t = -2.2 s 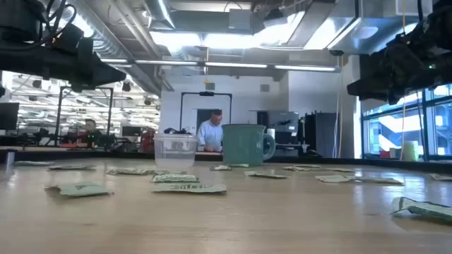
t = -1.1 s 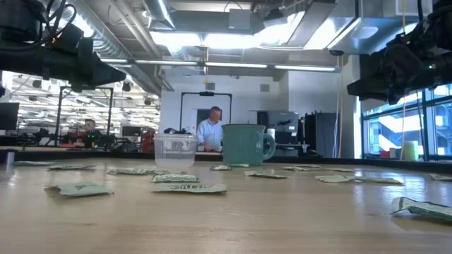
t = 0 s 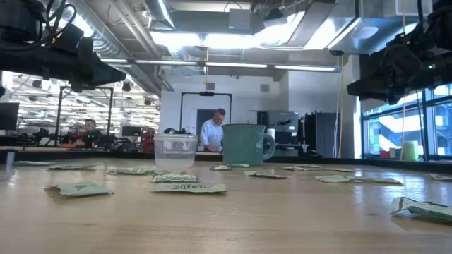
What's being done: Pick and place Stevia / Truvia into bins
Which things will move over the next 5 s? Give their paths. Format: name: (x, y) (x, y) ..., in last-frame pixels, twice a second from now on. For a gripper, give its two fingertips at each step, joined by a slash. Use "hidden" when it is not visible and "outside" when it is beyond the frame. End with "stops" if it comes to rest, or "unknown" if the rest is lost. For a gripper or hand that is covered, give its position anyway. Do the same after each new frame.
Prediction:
green sweetener packet: (33, 163) (33, 163) (33, 163) (33, 163) (33, 163) (33, 163) (33, 163) (33, 163) (33, 163) (26, 162) (20, 161)
robot's left gripper: (125, 78)/(126, 77) (125, 78)/(126, 77) (125, 78)/(126, 77) (124, 79)/(125, 78) (124, 78)/(125, 77) (126, 84)/(128, 82) (127, 102)/(128, 99) (74, 120)/(74, 119) (50, 141)/(50, 142) (40, 161)/(39, 163) (35, 164)/(35, 164)
robot's right gripper: (347, 88)/(348, 92) (347, 88)/(348, 92) (347, 88)/(348, 92) (345, 77)/(346, 82) (338, 70)/(338, 73) (332, 78)/(333, 80) (332, 74)/(333, 77) (332, 75)/(333, 80) (331, 79)/(333, 84) (331, 76)/(332, 80) (332, 83)/(333, 87)

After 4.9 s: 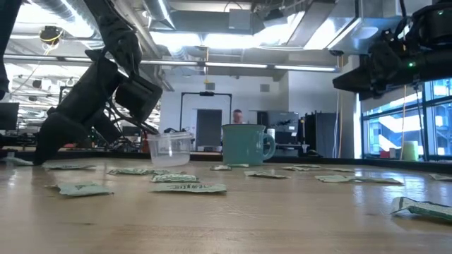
green sweetener packet: (20, 162) (20, 157) (50, 162) (53, 162) (55, 163) (49, 162) (48, 161) (50, 160) (56, 161) (61, 161) (66, 161)
clear plastic container: (169, 149) (169, 149) (179, 150) (182, 150) (184, 150) stops
robot's left gripper: (34, 164)/(34, 165) (36, 164)/(36, 164) (63, 158)/(63, 158) (72, 156)/(72, 157) (69, 153)/(68, 156) (58, 162)/(57, 165) (55, 165)/(54, 165) (55, 166)/(55, 167) (68, 167)/(68, 167) (70, 168)/(70, 168) (73, 169)/(73, 169)
robot's right gripper: (332, 83)/(333, 86) (332, 84)/(333, 88) (332, 85)/(333, 89) (332, 86)/(334, 90) (333, 89)/(334, 93) stops

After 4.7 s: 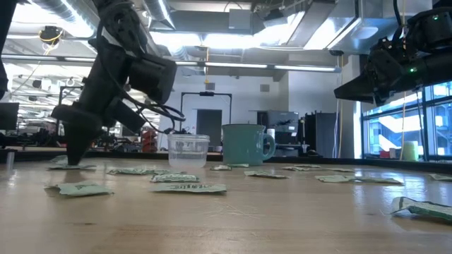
green sweetener packet: (64, 161) (68, 161) (91, 162) (144, 166) (155, 167) (160, 163) (168, 147) (181, 164) (184, 169) stops
robot's left gripper: (71, 168)/(71, 168) (74, 170)/(74, 170) (73, 171)/(73, 171) (161, 168)/(161, 168) (163, 168)/(163, 168) (169, 159)/(169, 159) (171, 135)/(171, 135) (182, 104)/(182, 104) (182, 113)/(179, 112) (177, 165)/(173, 167) (173, 175)/(173, 175)

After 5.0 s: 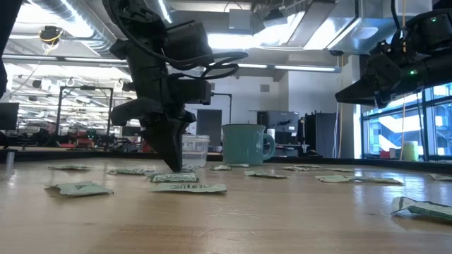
green sweetener packet: (183, 168) (191, 100) (184, 128) (180, 152) (181, 164) stops
green sweetener packet: (69, 168) (69, 168) (69, 168) (69, 168) (69, 168) (69, 168) (71, 168) (106, 145) (175, 114) (187, 141) (187, 159)
robot's left gripper: (173, 175)/(173, 175) (186, 100)/(186, 100) (180, 138)/(180, 138) (175, 137)/(174, 138) (145, 94)/(144, 93) (91, 144)/(88, 144) (80, 168)/(77, 169) (97, 150)/(97, 150) (189, 101)/(189, 101) (189, 131)/(189, 132) (193, 100)/(193, 100)
robot's right gripper: (335, 97)/(336, 100) (334, 97)/(336, 100) (334, 97)/(336, 100) (335, 97)/(336, 101) (335, 99)/(337, 102) (335, 99)/(337, 102) (335, 98)/(337, 102) (334, 94)/(335, 97) (333, 83)/(332, 87) (332, 73)/(330, 77) (289, 63)/(285, 66)

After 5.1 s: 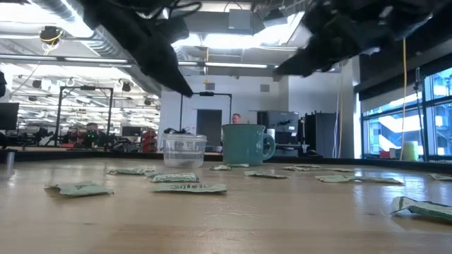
green sweetener packet: (221, 168) (221, 167) (222, 167) (219, 159) (206, 120) (193, 104) (190, 120) (189, 130) (187, 141) (184, 157) (184, 157)
green sweetener packet: (131, 171) (131, 171) (131, 171) (131, 171) (131, 171) (131, 171) (131, 171) (132, 171) (133, 170) (136, 159) (147, 143)
robot's left gripper: (190, 94)/(190, 94) (161, 104)/(160, 103) (155, 106)/(153, 105) (155, 106)/(153, 105) (145, 115)/(142, 114) (148, 111)/(145, 109) (145, 141)/(141, 141) (135, 167)/(131, 168) (133, 171)/(132, 171) (129, 167)/(129, 167) (168, 110)/(168, 110)
robot's right gripper: (275, 71)/(271, 74) (224, 135)/(222, 135) (226, 169)/(224, 167) (228, 170)/(228, 170) (221, 128)/(221, 128) (196, 107)/(196, 107) (190, 122)/(190, 122) (194, 131)/(194, 131) (193, 112)/(194, 112) (209, 114)/(209, 115) (232, 127)/(232, 127)

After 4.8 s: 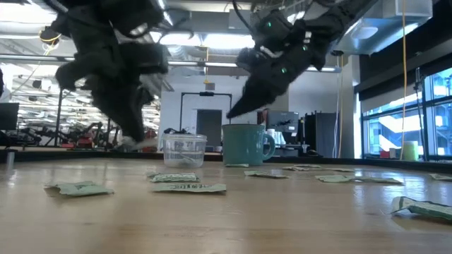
green sweetener packet: (139, 143) (158, 143) (177, 142) (184, 152) stops
robot's left gripper: (143, 141)/(143, 141) (189, 105)/(189, 105) (186, 135)/(186, 135) stops
robot's right gripper: (228, 118)/(228, 119) (235, 133)/(235, 133) (237, 155)/(239, 153) (242, 160)/(243, 159) (242, 156)/(245, 156) (240, 157)/(243, 157) (243, 160)/(249, 161) (239, 170)/(247, 170) (246, 173)/(248, 173) (248, 173)/(248, 173) (246, 167)/(246, 167)

